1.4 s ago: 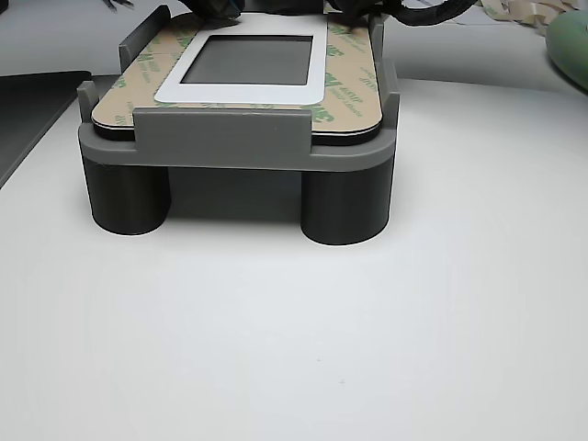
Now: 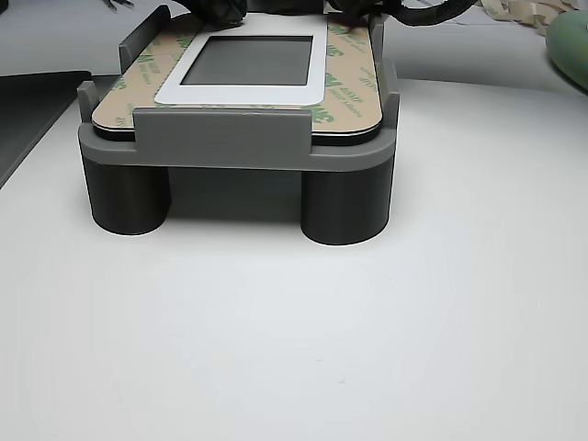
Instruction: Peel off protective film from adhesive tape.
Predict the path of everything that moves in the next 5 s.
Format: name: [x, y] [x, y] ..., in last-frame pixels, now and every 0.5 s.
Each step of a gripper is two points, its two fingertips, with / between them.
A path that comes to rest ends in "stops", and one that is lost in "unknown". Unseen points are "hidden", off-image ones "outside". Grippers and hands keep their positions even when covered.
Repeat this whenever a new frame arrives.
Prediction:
left gripper: [236, 22]/[217, 24] [237, 21]/[218, 24] [237, 21]/[218, 23] [238, 20]/[219, 23] [238, 20]/[218, 23] [233, 18]/[213, 21] [229, 16]/[209, 19] [227, 15]/[206, 18] [225, 14]/[204, 16] [222, 13]/[202, 16] [218, 15]/[199, 18]

